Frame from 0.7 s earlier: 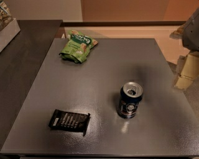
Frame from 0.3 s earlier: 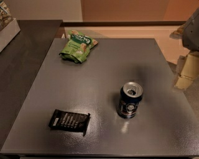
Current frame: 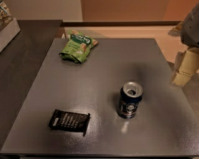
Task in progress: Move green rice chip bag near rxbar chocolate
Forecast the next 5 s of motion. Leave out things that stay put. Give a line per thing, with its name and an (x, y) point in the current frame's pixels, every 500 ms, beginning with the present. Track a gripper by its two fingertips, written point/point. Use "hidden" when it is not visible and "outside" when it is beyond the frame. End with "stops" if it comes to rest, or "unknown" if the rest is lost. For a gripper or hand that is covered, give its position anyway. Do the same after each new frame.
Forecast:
robot gripper: (174, 87)/(169, 34) (156, 75)/(156, 27) (137, 68)/(142, 26) (118, 62)/(128, 26) (98, 56)/(113, 26) (88, 54)/(104, 27) (86, 55)/(106, 31) (82, 53)/(109, 36) (77, 46)/(109, 35) (71, 38)/(105, 35) (63, 35)/(99, 36)

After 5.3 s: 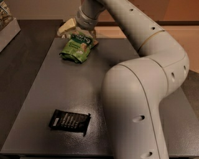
green rice chip bag: (78, 47) (77, 47) (74, 47) (73, 47) (73, 45) (63, 45) (59, 53) (58, 64) (56, 75) (56, 82) (56, 84)
robot gripper: (58, 34)/(95, 38) (56, 37)/(92, 42) (61, 40)/(88, 45) (68, 42)/(84, 46) (70, 40)/(85, 43) (59, 42)/(76, 42) (54, 51)/(73, 49) (52, 62)/(72, 60) (51, 73)/(72, 71) (51, 79)/(74, 77) (52, 82)/(74, 81)

